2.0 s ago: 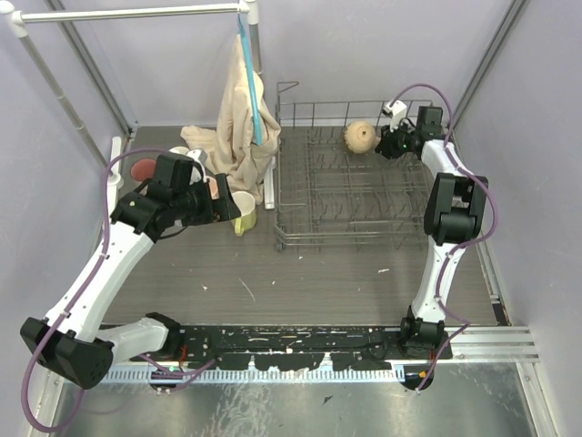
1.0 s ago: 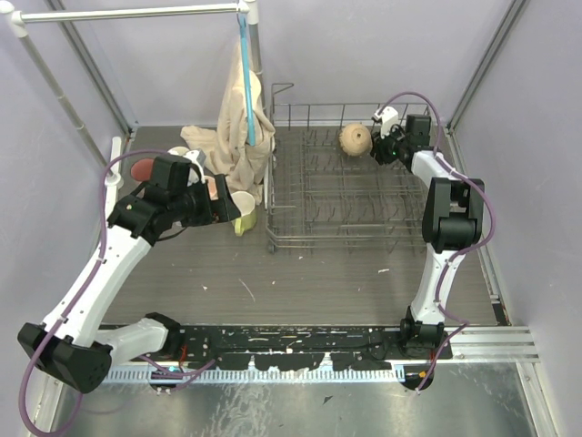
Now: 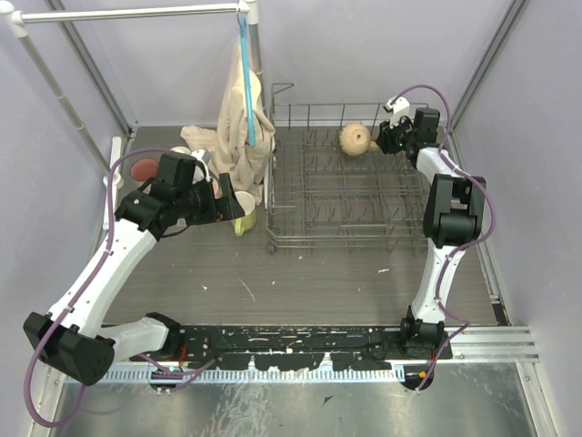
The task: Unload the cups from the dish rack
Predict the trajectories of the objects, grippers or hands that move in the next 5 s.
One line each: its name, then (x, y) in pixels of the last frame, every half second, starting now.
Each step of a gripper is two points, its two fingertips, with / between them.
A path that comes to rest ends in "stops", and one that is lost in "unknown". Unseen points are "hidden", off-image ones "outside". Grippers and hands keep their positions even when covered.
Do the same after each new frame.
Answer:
right gripper: (376, 144)/(379, 134) (374, 149)/(377, 139) (372, 155)/(376, 145) (371, 153)/(374, 143) (370, 152)/(372, 142) (368, 151)/(369, 141) (367, 150)/(368, 140) (366, 150)/(368, 140) stops

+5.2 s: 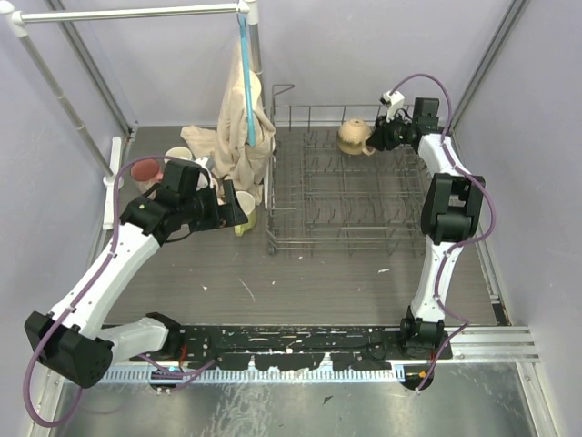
right gripper: (366, 145)/(371, 137) (364, 147)/(369, 138) (362, 152)/(365, 142) (361, 153)/(362, 142) (359, 153)/(361, 142) (357, 149)/(362, 140) (349, 135)/(352, 128) (345, 131)/(348, 125) (354, 132)/(358, 125) (357, 139)/(362, 129) (353, 146)/(355, 134)

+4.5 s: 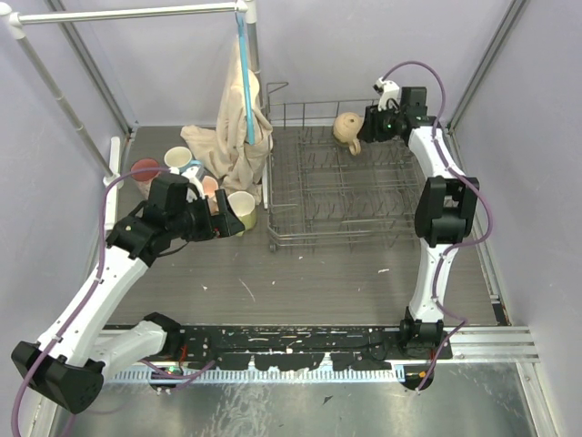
tan ceramic mug: (347, 131) (347, 131) (347, 131) (347, 131) (347, 131) (347, 131) (347, 130) (351, 120) (355, 111) (357, 108) (357, 122)
left gripper: (245, 229)/(236, 217) (245, 229)/(236, 217) (245, 229)/(236, 217) (245, 229)/(237, 217) (246, 229)/(237, 217) (246, 229)/(237, 217) (245, 229)/(237, 217) (245, 229)/(236, 217) (246, 226)/(237, 214) (250, 217)/(241, 206) (264, 194)/(254, 186)
right gripper: (357, 138)/(362, 128) (353, 145)/(355, 133) (349, 151)/(350, 137) (351, 150)/(351, 139) (352, 149)/(352, 141) (352, 149)/(352, 143) (351, 148)/(352, 142) (353, 139)/(354, 133) (354, 131)/(355, 126) (353, 129)/(355, 124) (351, 145)/(354, 141)

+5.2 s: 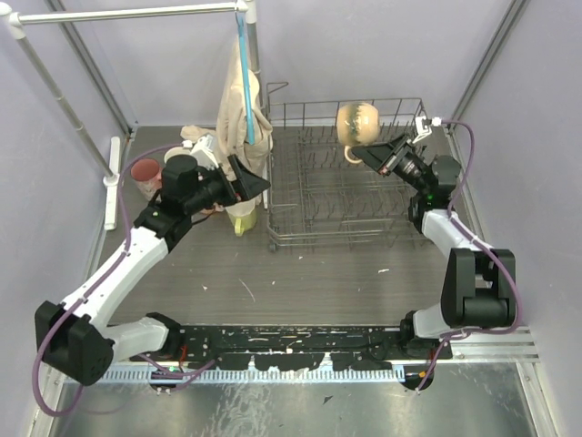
tan ceramic mug: (357, 127) (333, 157) (326, 163) (320, 168) (316, 171) (305, 179) (298, 183) (295, 185) (285, 187) (253, 186) (205, 204)
gray wire dish rack: (352, 171) (352, 171) (357, 172) (362, 173) stops
left gripper: (270, 185)/(259, 178) (288, 183)/(278, 178) (287, 181)/(276, 175) (286, 179)/(274, 172) (294, 179)/(285, 175) (294, 183)/(288, 177) (290, 186)/(288, 180) (286, 187)/(284, 182) (276, 187)/(274, 184) (244, 189)/(243, 185) (199, 212)/(198, 207)
right gripper: (351, 151)/(354, 147) (332, 185)/(335, 182) (326, 191)/(329, 187) (320, 196)/(323, 192) (316, 199)/(318, 195) (307, 207)/(310, 203) (301, 212)/(304, 207) (299, 214)/(302, 208) (301, 216)/(304, 209) (312, 213)/(313, 204) (323, 204)/(334, 195)

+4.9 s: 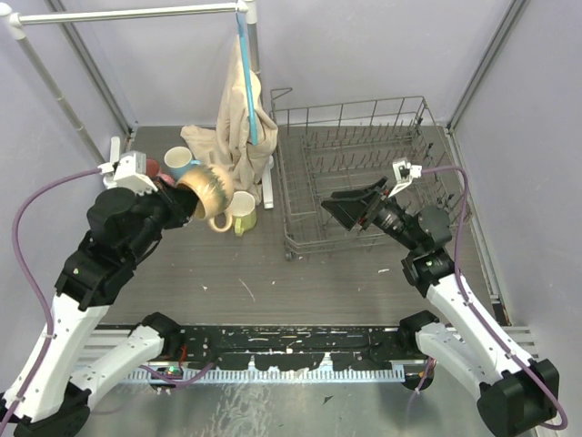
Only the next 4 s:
tan ceramic mug: (206, 193) (204, 234) stops
left gripper: (201, 201)/(199, 197) (192, 242)/(195, 236) (190, 242)/(195, 237) (188, 242)/(195, 237) (185, 243)/(195, 238) (181, 243)/(197, 238) (173, 239)/(202, 235) (178, 228)/(204, 218) (181, 223)/(206, 210)
right gripper: (321, 204)/(331, 195) (328, 204)/(344, 196) (328, 203)/(347, 195) (327, 202)/(349, 193) (326, 202)/(349, 193) (326, 202)/(349, 193) (327, 202)/(349, 193) (330, 198)/(355, 192) (332, 196)/(358, 191)

